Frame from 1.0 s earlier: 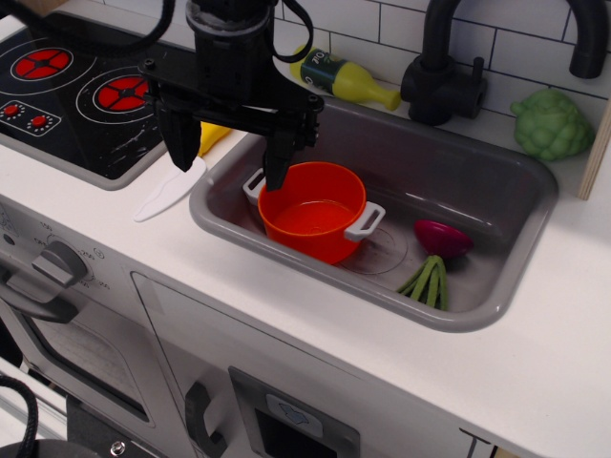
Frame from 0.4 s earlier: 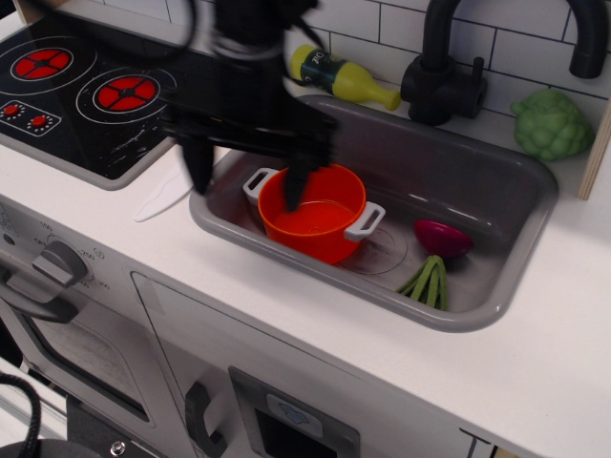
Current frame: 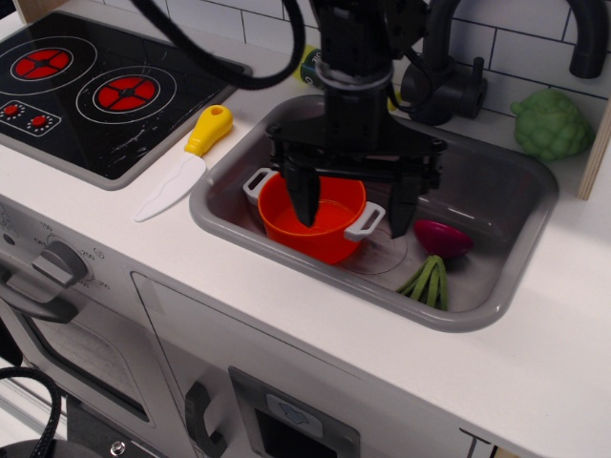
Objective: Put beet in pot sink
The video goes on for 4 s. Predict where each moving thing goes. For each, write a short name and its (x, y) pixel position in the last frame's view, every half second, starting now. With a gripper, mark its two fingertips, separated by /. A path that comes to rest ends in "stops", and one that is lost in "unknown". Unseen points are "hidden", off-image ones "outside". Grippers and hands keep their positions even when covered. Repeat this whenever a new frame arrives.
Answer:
purple toy beet with green stalks: (435, 263) (435, 263) (435, 263) (435, 263) (435, 263) (435, 259) (428, 208) (334, 177) (293, 175)
black two-finger gripper: (307, 225)/(398, 237) (361, 256)/(450, 261) (376, 281)/(458, 283) (379, 294)/(460, 301) (405, 301)/(439, 306) (421, 293)/(442, 295) (422, 227)/(443, 228) (327, 193)/(348, 192) (285, 191)/(309, 191)

